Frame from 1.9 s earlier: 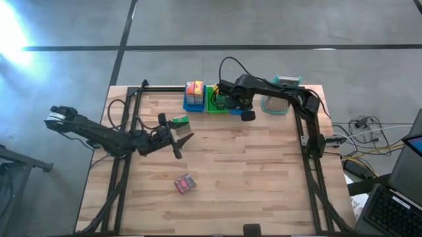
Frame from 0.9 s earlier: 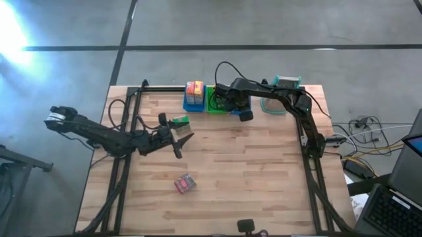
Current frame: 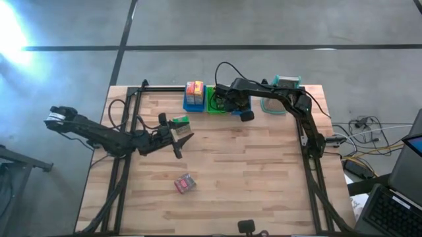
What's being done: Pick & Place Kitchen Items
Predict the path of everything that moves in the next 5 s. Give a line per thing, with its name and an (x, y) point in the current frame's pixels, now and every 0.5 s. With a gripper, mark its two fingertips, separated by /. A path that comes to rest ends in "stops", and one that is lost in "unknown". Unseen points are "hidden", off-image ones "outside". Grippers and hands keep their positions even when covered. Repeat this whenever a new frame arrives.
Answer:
robot's left gripper: (189, 122)/(194, 132) (189, 122)/(194, 133) (189, 122)/(194, 133) (189, 122)/(194, 133) (189, 122)/(194, 133) (189, 122)/(194, 133) (188, 124)/(193, 134) (179, 116)/(183, 126) stops
robot's right gripper: (245, 107)/(245, 106) (245, 107)/(244, 106) (245, 109)/(245, 108) (245, 110)/(244, 106) (245, 108)/(244, 106) (244, 102)/(244, 100) (246, 96)/(246, 96) (251, 105)/(251, 105) (257, 109)/(257, 109) (260, 113)/(260, 113) (259, 115)/(259, 115)

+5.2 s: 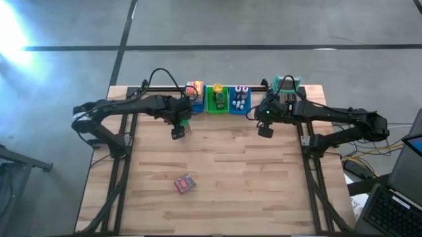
spice box with green lid: (181, 125) (185, 120) (189, 115) (197, 103) (196, 99) (197, 98) (196, 100) stops
robot's left gripper: (179, 117)/(181, 128) (181, 118)/(183, 126) (186, 111)/(187, 117) (193, 98)/(193, 104) (193, 96)/(192, 102) (196, 93)/(195, 98) (194, 96)/(194, 102) (195, 99)/(195, 104) (195, 98)/(194, 105) (196, 92)/(195, 101) (191, 87)/(192, 98)
robot's right gripper: (258, 115)/(258, 115) (258, 115)/(258, 115) (257, 115)/(257, 115) (255, 116)/(255, 115) (255, 117)/(255, 117) (258, 120)/(258, 120) (257, 125)/(257, 125) stops

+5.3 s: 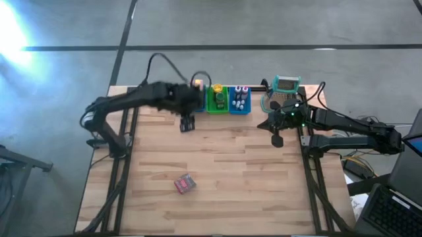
spice box with red lid: (185, 184) (185, 184) (185, 184) (186, 184) (188, 184) (198, 185) (213, 185) stops
robot's left gripper: (191, 104)/(193, 115) (185, 142)/(188, 154) (171, 157)/(174, 169) (161, 159)/(163, 169) (175, 167)/(176, 178) (188, 180)/(189, 191) (205, 179)/(206, 190) (203, 175)/(201, 186) (210, 172)/(203, 184) (216, 165)/(205, 171) (216, 163)/(209, 174)
robot's right gripper: (257, 127)/(257, 127) (256, 126)/(256, 126) (250, 127)/(250, 127) (244, 152)/(244, 152) (243, 153)/(243, 153) (244, 153)/(244, 153) stops

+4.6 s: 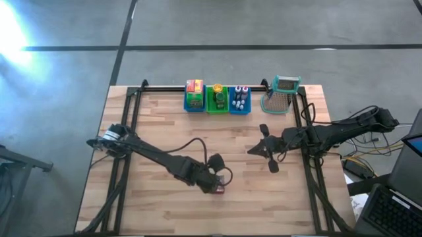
robot's left gripper: (217, 164)/(206, 170) (216, 165)/(211, 177) (217, 173)/(214, 187) (215, 179)/(210, 196) (219, 182)/(204, 192) (224, 175)/(208, 179) (224, 173)/(209, 175) (225, 176)/(210, 178) stops

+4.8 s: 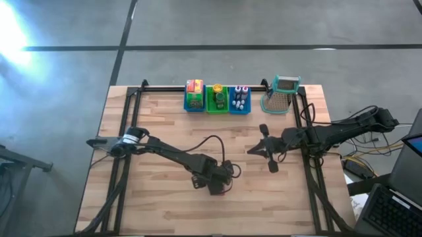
spice box with red lid: (218, 186) (219, 186) (219, 188) (219, 190) (220, 192) stops
robot's left gripper: (224, 174)/(210, 180) (226, 174)/(212, 181) (227, 177)/(211, 177) (228, 178)/(213, 176) (228, 184)/(213, 181) (229, 186)/(213, 185) (229, 186)/(214, 185) (231, 186)/(215, 186) (231, 186)/(216, 186) (230, 186)/(214, 188) (223, 182)/(208, 187)

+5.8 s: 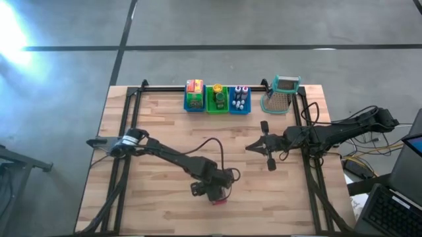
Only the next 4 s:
spice box with red lid: (218, 196) (218, 196) (221, 200) (221, 192) (227, 182) (238, 171) (246, 162) stops
robot's left gripper: (224, 186)/(209, 192) (223, 187)/(210, 192) (224, 190)/(212, 198) (215, 186)/(207, 194) (221, 178)/(216, 184) (235, 166)/(228, 173) (245, 158)/(237, 166) stops
robot's right gripper: (245, 149)/(245, 149) (245, 149)/(245, 149) (246, 149)/(246, 149) (251, 155)/(251, 155) (251, 166)/(251, 166) (252, 168)/(252, 163) (249, 168)/(249, 153) stops

